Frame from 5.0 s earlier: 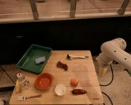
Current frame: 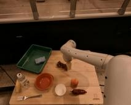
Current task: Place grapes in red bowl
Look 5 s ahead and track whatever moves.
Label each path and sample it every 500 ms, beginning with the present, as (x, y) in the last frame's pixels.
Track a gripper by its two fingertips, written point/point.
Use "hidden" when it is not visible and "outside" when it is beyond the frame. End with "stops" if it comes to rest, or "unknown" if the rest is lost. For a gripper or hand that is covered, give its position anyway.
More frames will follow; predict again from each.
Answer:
robot's right gripper: (69, 70)/(64, 59) (68, 71)/(63, 60) (67, 71)/(63, 61) (67, 71)/(62, 62) (66, 70)/(62, 62) (66, 68)/(62, 62) (65, 67)/(62, 61) (65, 66)/(62, 61) (65, 64)/(62, 60) (64, 61)/(63, 60) (66, 65)/(61, 58)

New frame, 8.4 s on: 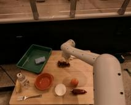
bunch of dark red grapes: (63, 64) (63, 64) (64, 65) (64, 65) (64, 65) (64, 65) (64, 65) (64, 65) (64, 64) (63, 63) (63, 61)
robot's right gripper: (67, 65)/(62, 58) (67, 65)/(62, 58) (68, 65)/(61, 57) (69, 64)/(62, 55) (69, 64)/(62, 56) (68, 68)/(61, 59) (66, 69)/(61, 61) (64, 67)/(63, 64) (64, 66)/(64, 65) (65, 64)/(65, 63) (64, 62)/(63, 62)

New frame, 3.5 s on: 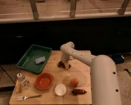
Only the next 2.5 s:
bunch of dark red grapes: (64, 65) (64, 64) (63, 63) (63, 61) (61, 61) (59, 62)
robot's right gripper: (64, 67)/(63, 64) (64, 66)/(64, 65) (65, 64)/(65, 63) (64, 62)/(63, 62) (63, 62)/(62, 62) (59, 63)/(58, 63)

